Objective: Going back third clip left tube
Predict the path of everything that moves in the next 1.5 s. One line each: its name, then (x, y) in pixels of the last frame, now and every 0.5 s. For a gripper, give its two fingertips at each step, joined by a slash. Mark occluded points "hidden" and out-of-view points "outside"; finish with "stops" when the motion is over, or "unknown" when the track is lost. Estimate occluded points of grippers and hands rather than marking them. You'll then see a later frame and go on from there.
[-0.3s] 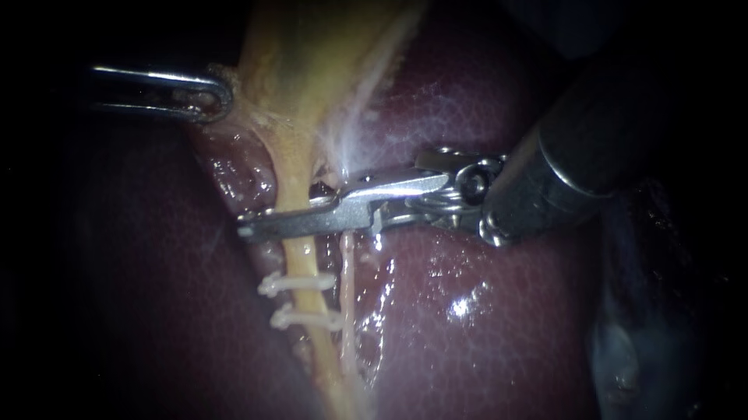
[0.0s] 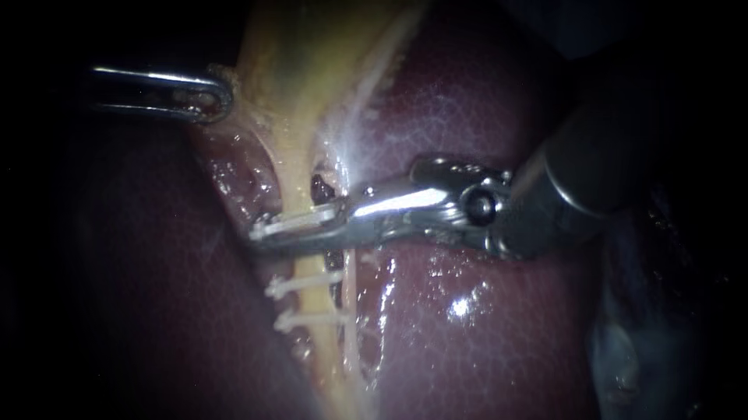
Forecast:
white surgical clip: (292, 223) (293, 224) (297, 225) (315, 229)
yellow-green gallbladder with ducts: (318, 103) (318, 103) (321, 104) (338, 109)
left gripper: (231, 96)/(227, 107) (231, 97)/(227, 108) (237, 98)/(232, 110) (270, 112)/(266, 123)
right gripper: (254, 228)/(251, 246) (363, 219)/(367, 284) (429, 210)/(434, 292) (448, 206)/(453, 286)

